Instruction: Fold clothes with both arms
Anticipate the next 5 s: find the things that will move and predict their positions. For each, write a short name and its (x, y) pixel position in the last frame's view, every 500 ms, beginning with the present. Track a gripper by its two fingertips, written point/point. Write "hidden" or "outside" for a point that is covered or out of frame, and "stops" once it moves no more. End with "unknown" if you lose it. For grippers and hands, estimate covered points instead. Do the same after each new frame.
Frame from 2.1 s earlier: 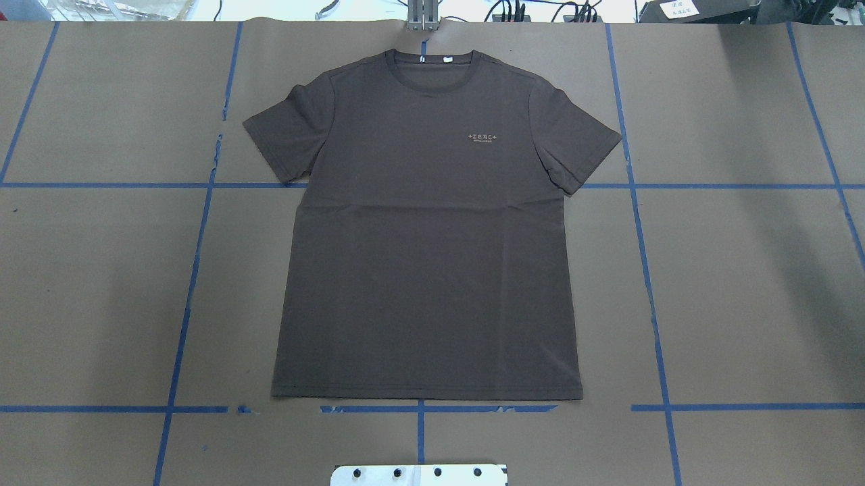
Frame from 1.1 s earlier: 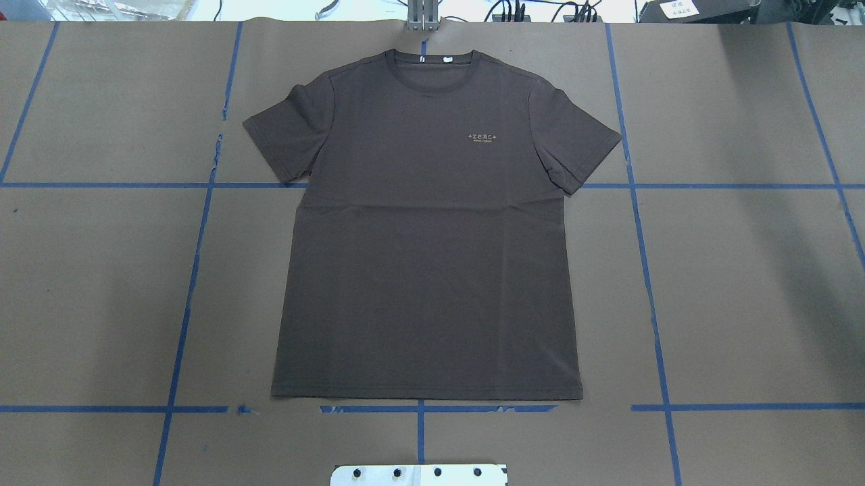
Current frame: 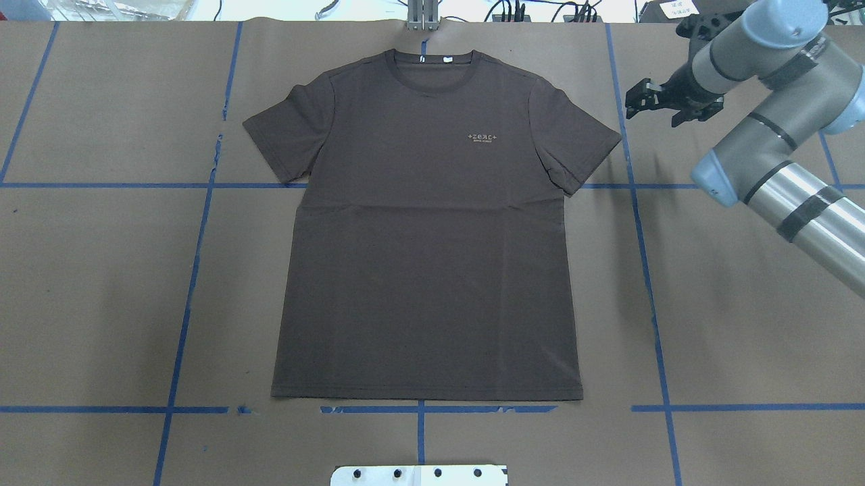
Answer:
robot's left gripper: outside outside outside outside outside outside outside (55, 110)/(99, 119) (174, 119)/(218, 116) (210, 120)/(249, 117) (231, 118)/(261, 116)
robot's right gripper: (629, 116)/(671, 123) (592, 118)/(631, 128) (598, 125)/(630, 133) (607, 132)/(623, 136) (607, 130)/(607, 130) (535, 115)/(536, 115) (479, 112)/(489, 114) (452, 88)/(495, 102) (523, 88)/(569, 107) (555, 97)/(601, 117) (559, 100)/(605, 120)

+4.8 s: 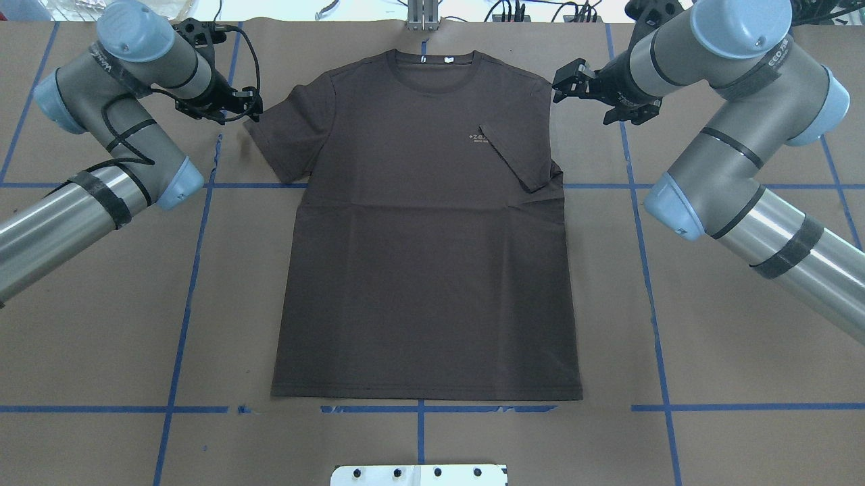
robot's left gripper: (223, 120)/(258, 118) (236, 119)/(264, 118) (241, 123)/(263, 122) (254, 122)/(255, 122) (289, 104)/(289, 104) (353, 119)/(354, 119) (370, 120)/(372, 119) (374, 129)/(403, 120) (338, 170)/(366, 161) (317, 188)/(347, 179) (316, 193)/(346, 183)
robot's right gripper: (558, 99)/(604, 119) (559, 101)/(605, 120) (561, 103)/(607, 122) (561, 103)/(606, 122) (559, 102)/(605, 122) (560, 103)/(605, 122) (559, 104)/(604, 124) (543, 136)/(588, 157) (542, 252)/(589, 279) (536, 347)/(582, 376) (551, 374)/(590, 400)

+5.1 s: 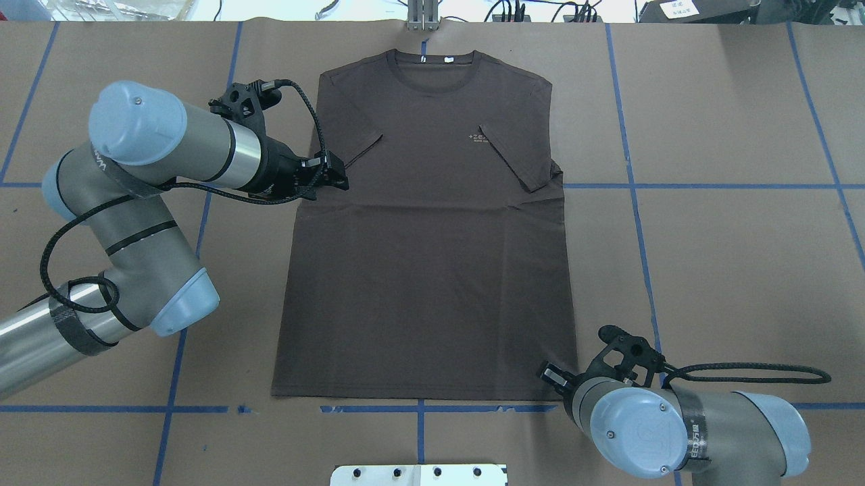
robot's left gripper: (317, 193)/(346, 184) (317, 194)/(347, 185) (319, 195)/(349, 185) (312, 284)/(343, 274) (274, 356)/(306, 346) (261, 385)/(293, 376) (264, 392)/(291, 385) (268, 391)/(282, 387) (269, 390)/(279, 388) (277, 390)/(277, 390) (289, 443)/(289, 443)
robot's right gripper: (553, 376)/(592, 402) (567, 388)/(590, 403) (575, 399)/(575, 399) (568, 402)/(569, 402) (568, 399)/(569, 399) (568, 397)/(569, 398) (568, 397)/(569, 397) (569, 397)/(569, 397) (569, 396)/(570, 397) (571, 396)/(572, 397) (589, 405)/(590, 405)

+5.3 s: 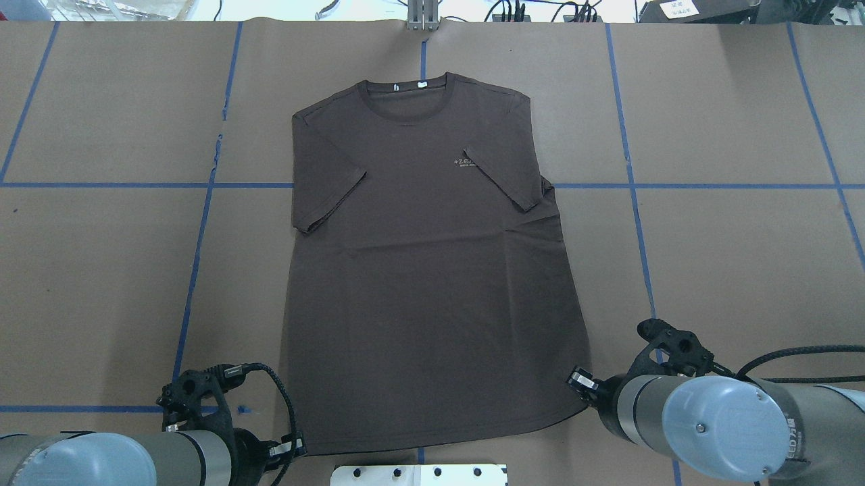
dark brown T-shirt: (428, 266) (425, 213) (421, 182) (419, 174) stops
robot's left gripper: (291, 440)/(291, 440) (294, 271)/(294, 271) (278, 163)/(278, 163) (275, 120)/(275, 120) (282, 111)/(282, 111) (277, 109)/(292, 106) (275, 106)/(298, 102) (272, 108)/(295, 104) (268, 111)/(291, 107) stops
robot's right gripper: (585, 373)/(586, 373) (562, 235)/(563, 235) (553, 136)/(553, 136) (543, 117)/(543, 117) (540, 114)/(540, 115) (529, 110)/(546, 120) (534, 179)/(564, 200) (549, 219)/(578, 241) (542, 223)/(569, 243) (545, 229)/(560, 239) (550, 232)/(551, 232)

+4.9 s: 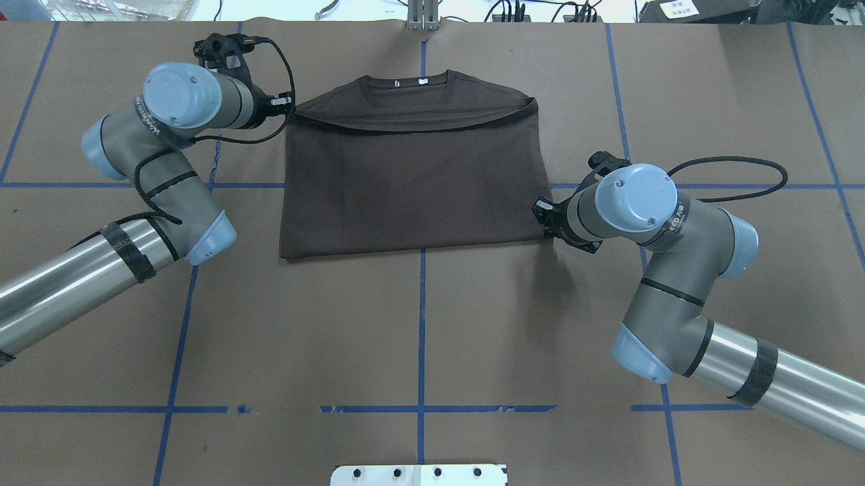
dark brown T-shirt: (418, 170) (440, 205) (483, 282) (488, 306) (488, 306) (488, 306) (488, 306) (481, 302) (441, 277) (388, 208) (385, 206)
robot's left gripper: (265, 112)/(288, 108) (257, 121)/(281, 117) (268, 173)/(292, 167) (297, 240)/(322, 230) (307, 291)/(334, 280) (309, 299)/(333, 289) (318, 296)/(327, 293) (315, 286)/(316, 285) (290, 194)/(290, 194) (305, 76)/(305, 76) (291, 69)/(305, 63)
robot's right gripper: (550, 232)/(551, 233) (566, 288)/(567, 289) (583, 443)/(585, 444) (570, 412)/(606, 430) (580, 336)/(631, 368) (574, 325)/(623, 357) (575, 324)/(623, 356) (571, 322)/(620, 354) (542, 295)/(588, 327) (504, 263)/(548, 295) (460, 261)/(500, 295)

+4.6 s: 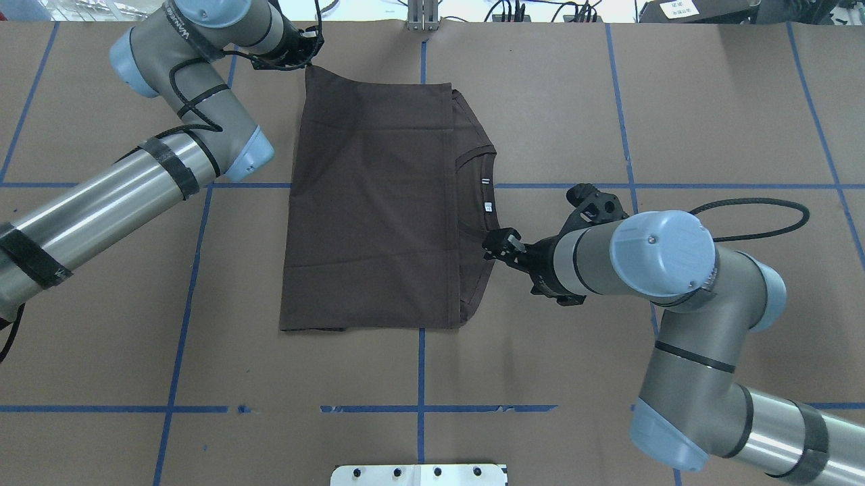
dark brown T-shirt: (385, 205) (385, 207) (385, 208) (385, 208) (385, 208) (385, 208) (385, 208) (389, 212) (394, 219) (398, 225) (401, 229)
robot's left gripper: (306, 65)/(308, 64) (283, 75)/(299, 69) (278, 81)/(295, 74) (279, 81)/(295, 74) (279, 81)/(295, 74) (278, 80)/(294, 74) (276, 81)/(293, 75) (280, 85)/(297, 78) (282, 148)/(300, 139) (289, 307)/(312, 293) (291, 356)/(316, 340)
robot's right gripper: (491, 256)/(534, 288) (449, 272)/(489, 307) (442, 306)/(475, 338) (448, 314)/(472, 339) (449, 315)/(470, 337) (447, 305)/(461, 319) (453, 310)/(455, 311) (456, 310)/(458, 311) (464, 315)/(466, 317) (467, 328)/(469, 329) (467, 329)/(469, 331)

